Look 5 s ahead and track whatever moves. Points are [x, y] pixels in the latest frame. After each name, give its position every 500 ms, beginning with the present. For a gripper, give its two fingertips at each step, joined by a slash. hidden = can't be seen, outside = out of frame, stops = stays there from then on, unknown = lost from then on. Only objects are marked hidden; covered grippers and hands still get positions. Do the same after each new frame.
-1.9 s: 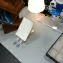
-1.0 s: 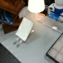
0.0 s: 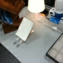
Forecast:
gripper: [58, 24]/[58, 24] [57, 25]/[57, 25] [57, 26]/[57, 26] [56, 28]/[56, 28] [56, 29]/[56, 29] [56, 31]/[56, 31] [55, 31]/[55, 31] [55, 31]/[55, 31] [56, 28]/[56, 28] [58, 26]/[58, 26] [58, 26]/[58, 26]

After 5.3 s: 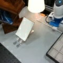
gripper: [58, 26]/[58, 26] [57, 27]/[57, 27] [57, 28]/[57, 28] [56, 30]/[56, 30] [56, 30]/[56, 30] [56, 29]/[56, 29] [58, 24]/[59, 24] [62, 19]/[62, 19] outside outside outside

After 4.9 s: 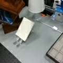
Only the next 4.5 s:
gripper: outside [62, 14]/[62, 14] [60, 14]/[60, 14] [58, 14]/[58, 14] [56, 14]/[59, 16] [53, 14]/[60, 17] [50, 14]/[57, 18] [47, 15]/[54, 19] [45, 15]/[53, 20] [43, 16]/[51, 20]

